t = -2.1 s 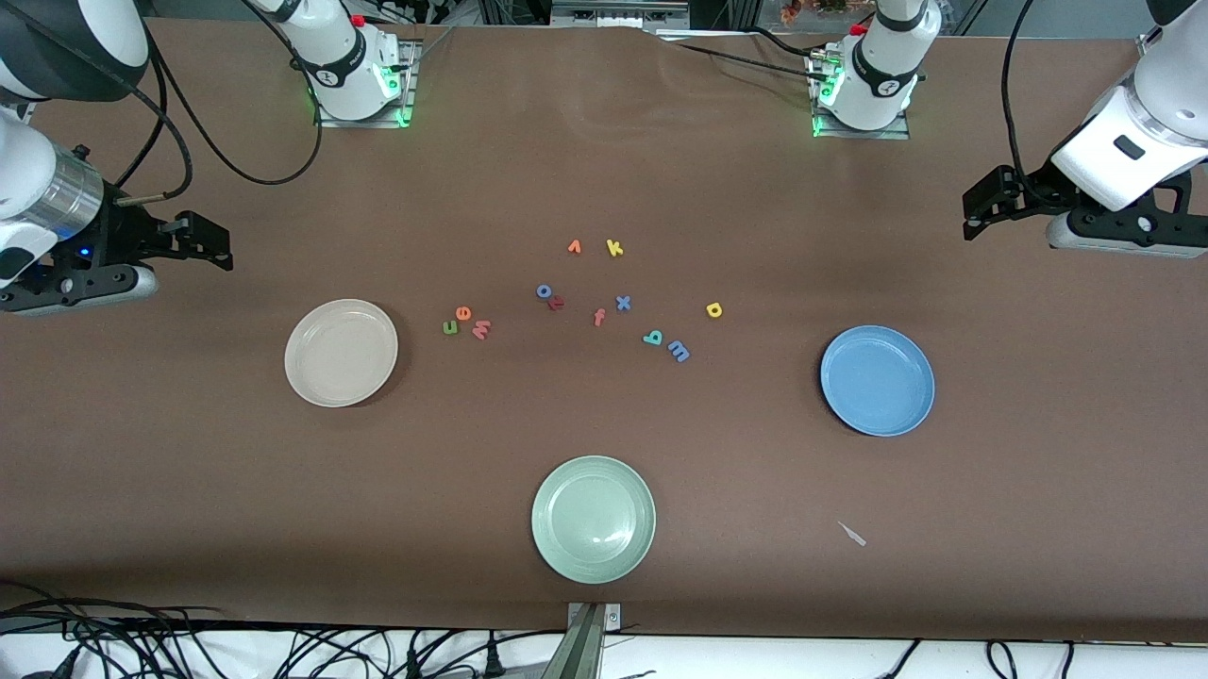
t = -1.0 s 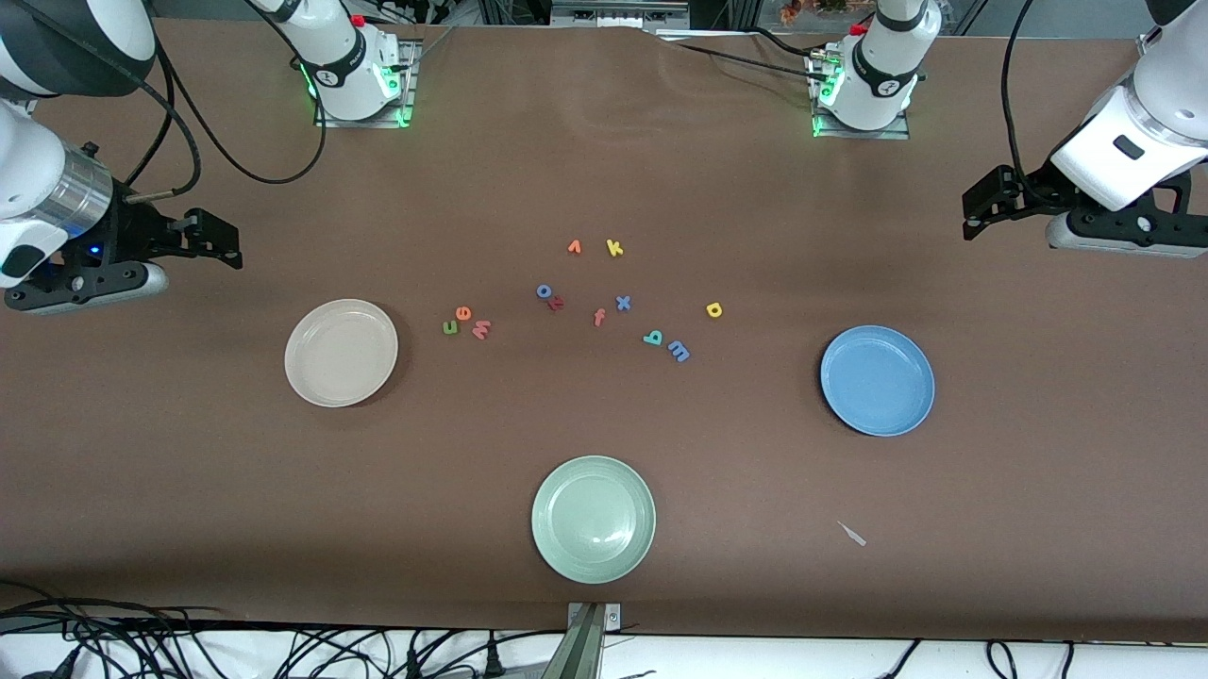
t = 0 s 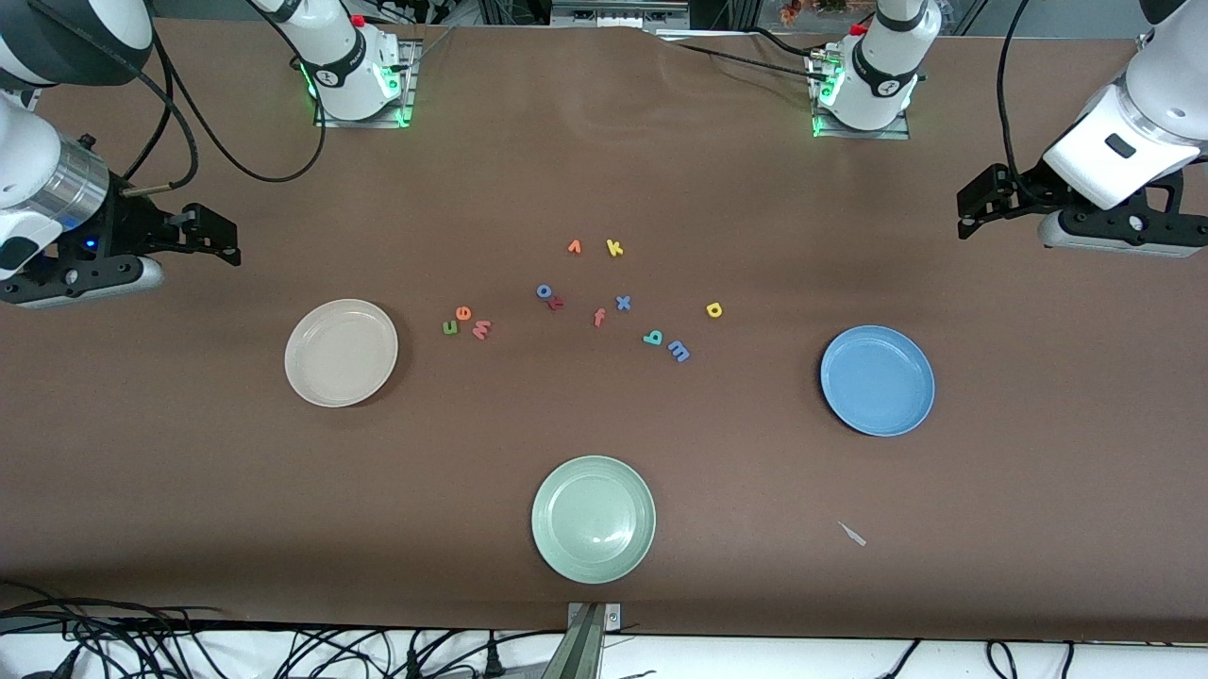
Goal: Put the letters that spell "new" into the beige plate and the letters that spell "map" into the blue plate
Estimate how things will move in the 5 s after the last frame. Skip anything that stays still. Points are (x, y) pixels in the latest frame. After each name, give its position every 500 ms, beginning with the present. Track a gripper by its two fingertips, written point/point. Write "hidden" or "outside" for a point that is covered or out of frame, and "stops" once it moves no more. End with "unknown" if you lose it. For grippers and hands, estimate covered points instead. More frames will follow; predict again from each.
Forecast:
robot's left gripper: (963, 232)/(1040, 240) (960, 232)/(1038, 240) (960, 232)/(1038, 240) (960, 232)/(1038, 240) (960, 232)/(1038, 240) (960, 232)/(1038, 240) (959, 232)/(1037, 240) (922, 250)/(991, 259) (854, 294)/(916, 292) (726, 339)/(775, 317) (661, 357)/(698, 329)
robot's right gripper: (164, 274)/(236, 260) (165, 274)/(236, 260) (164, 274)/(236, 260) (164, 273)/(236, 260) (164, 273)/(236, 260) (164, 273)/(236, 260) (164, 273)/(236, 260) (199, 279)/(268, 268) (301, 310)/(361, 303) (396, 332)/(449, 322) (418, 346)/(469, 336)

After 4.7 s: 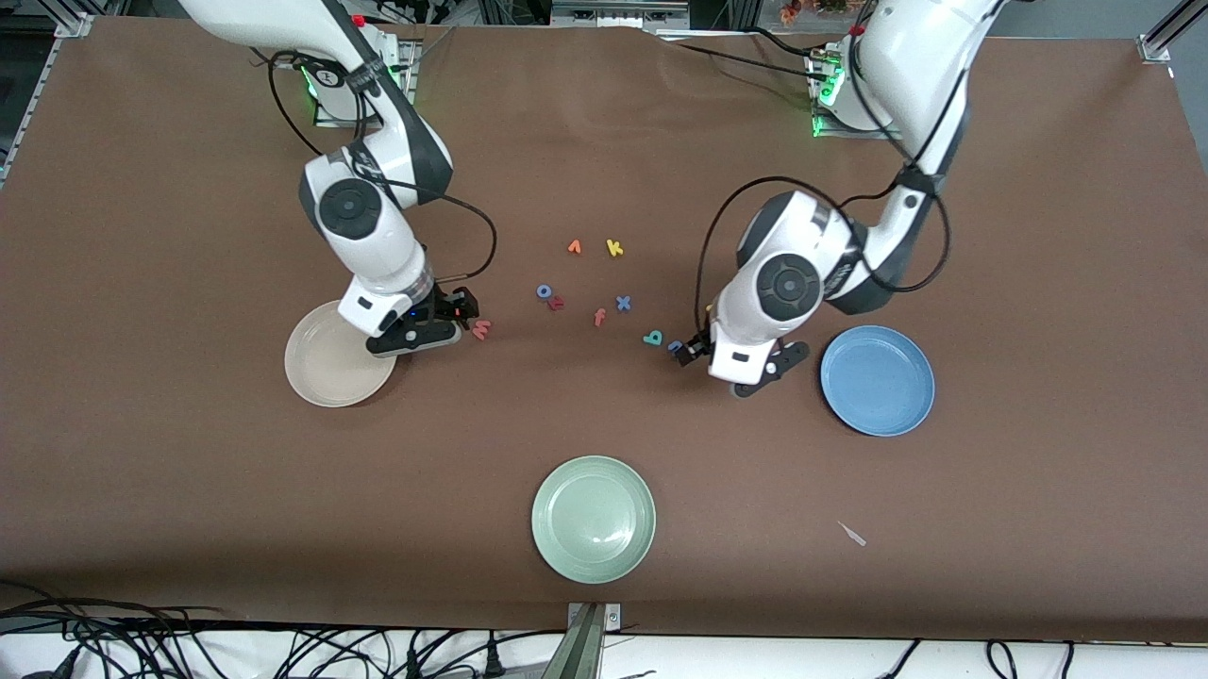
blue letter m: (678, 351) hidden hidden hidden hidden hidden hidden (870, 379) stops
robot's left gripper: (687, 352)/(730, 325) (662, 353)/(689, 333) (665, 350)/(685, 335) (670, 350)/(681, 342) (734, 357)/(748, 350) (842, 366)/(857, 363) (850, 366)/(878, 363) (760, 343)/(810, 330) (704, 325)/(749, 310) (697, 315)/(736, 304) (705, 311)/(721, 306)
robot's right gripper: (412, 337)/(464, 327) (422, 350)/(472, 341) (419, 344)/(466, 335) (418, 341)/(463, 332) (423, 342)/(464, 335) (424, 340)/(464, 335) (421, 329)/(460, 324) (423, 328)/(459, 323) (434, 330)/(455, 327) (437, 331)/(451, 329) (387, 340)/(402, 337)

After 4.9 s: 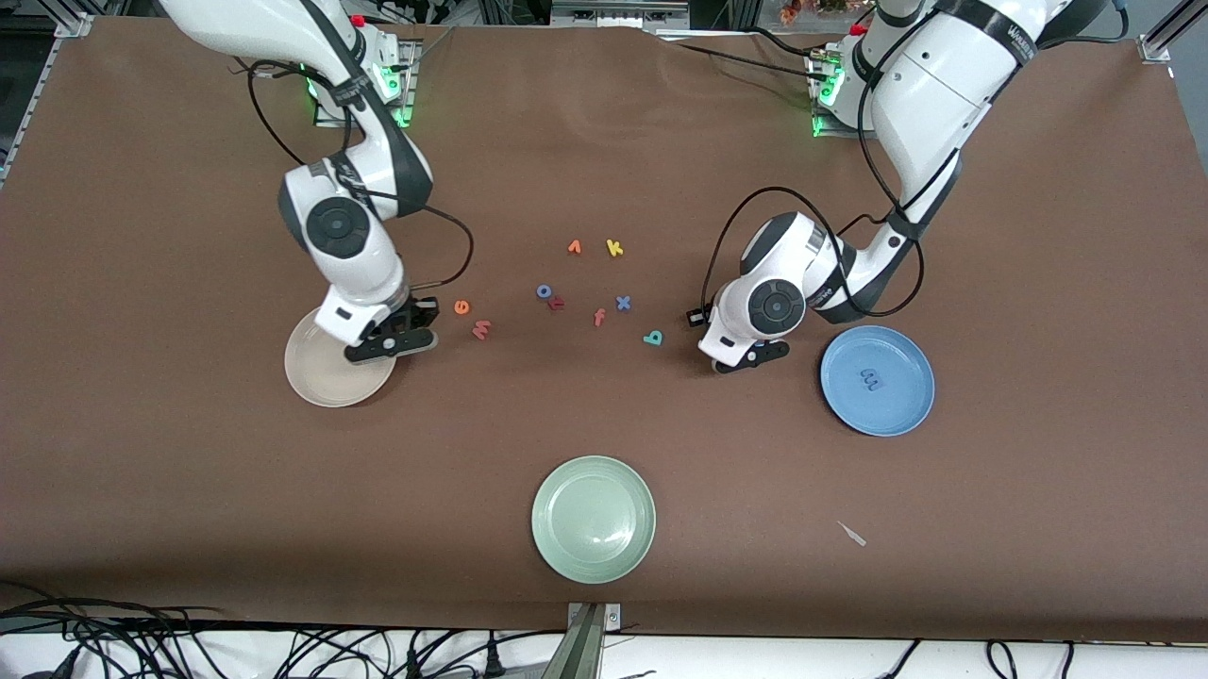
robot's left gripper: (703, 312)/(724, 306) (710, 309)/(723, 305) (797, 333)/(813, 331) (848, 361)/(863, 362) (831, 374)/(865, 376) (778, 370)/(826, 365) (688, 356)/(728, 334) (650, 346)/(678, 319) (645, 346)/(666, 324) (644, 346)/(662, 326) (646, 344)/(654, 333)
robot's right gripper: (401, 337)/(415, 334) (334, 349)/(350, 343) (330, 344)/(366, 332) (403, 323)/(441, 315) (451, 308)/(488, 302) (450, 313)/(486, 306) (436, 313)/(471, 307) (436, 310)/(470, 305) (443, 310)/(465, 307) (448, 312)/(462, 309) (402, 321)/(418, 318)

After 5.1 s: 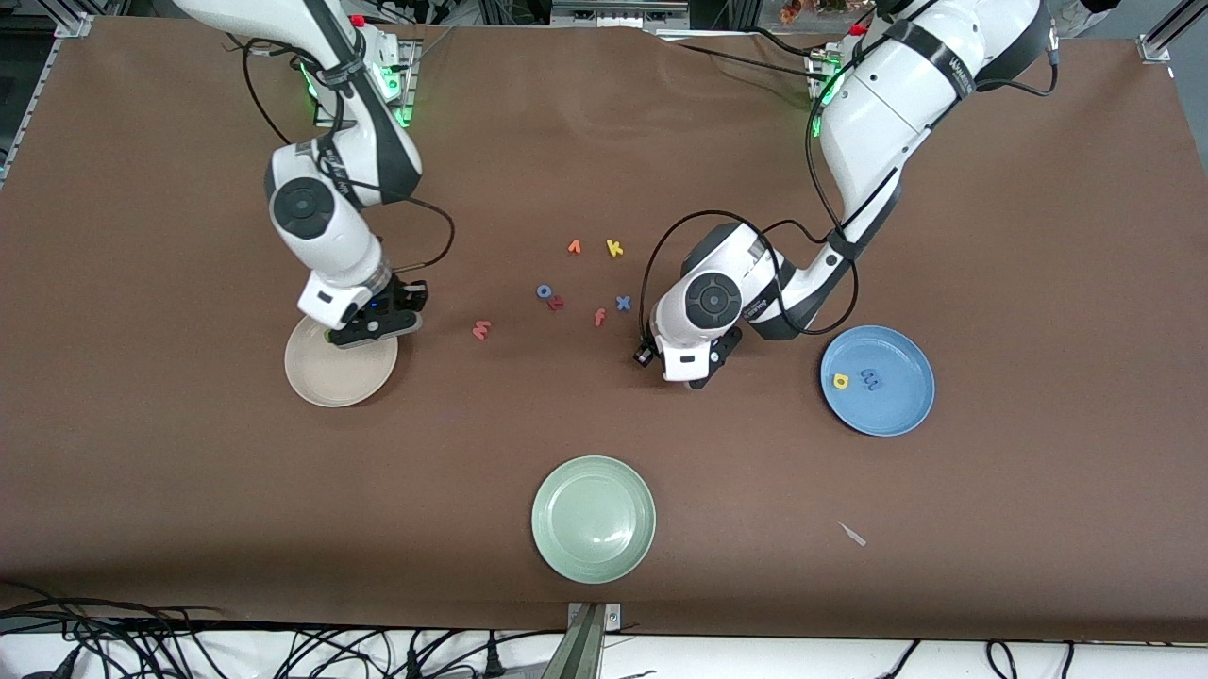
robot's left gripper: (646, 344)/(655, 333) (688, 353)/(698, 342) (788, 356)/(803, 349) (882, 364)/(897, 361) (887, 366)/(908, 363) (879, 379)/(931, 373) (917, 389)/(981, 384) (959, 333)/(1034, 334) (968, 283)/(1046, 287) (965, 260)/(1039, 264) (964, 260)/(1038, 264)
robot's right gripper: (393, 324)/(408, 320) (350, 336)/(367, 330) (350, 336)/(380, 327) (423, 329)/(452, 323) (455, 335)/(484, 335) (466, 332)/(496, 335) (468, 330)/(497, 333) (470, 330)/(493, 332) (471, 333)/(485, 334) (400, 351)/(415, 349) (349, 339)/(364, 335)

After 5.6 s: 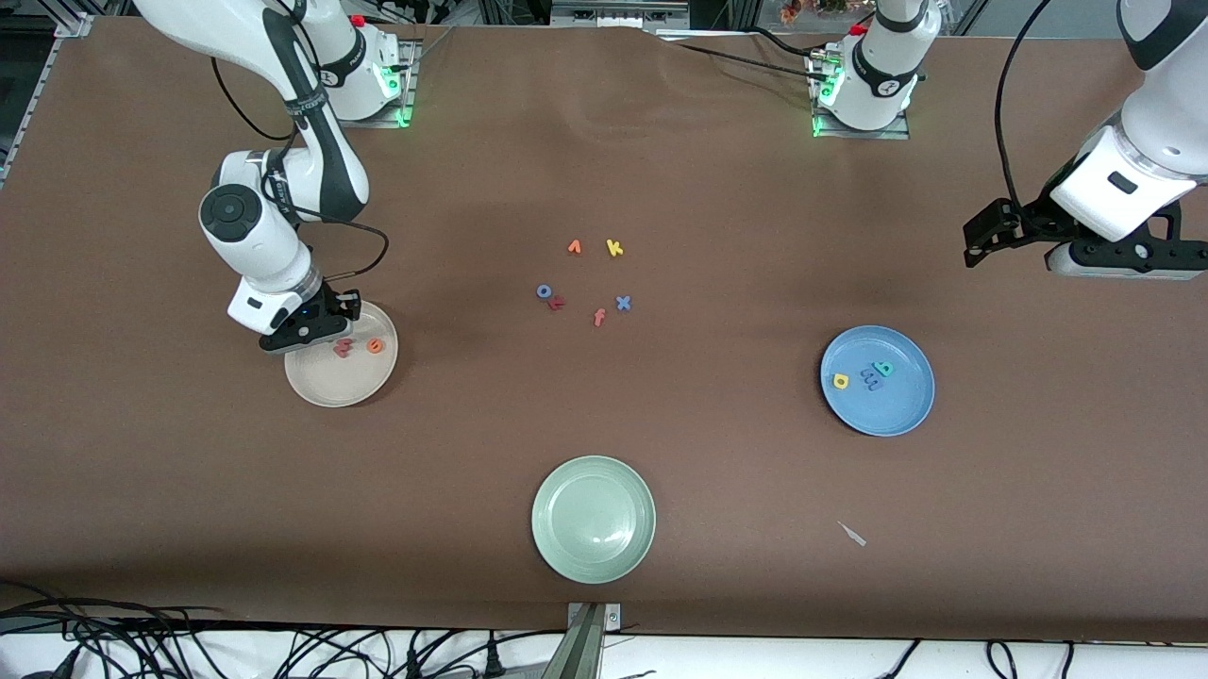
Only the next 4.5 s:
robot's right gripper: (323, 336)/(347, 330) (336, 335)/(364, 329) (315, 325)/(347, 317) (292, 310)/(331, 300) (272, 307)/(341, 287) (192, 258)/(269, 238) (168, 250)/(245, 236) stops

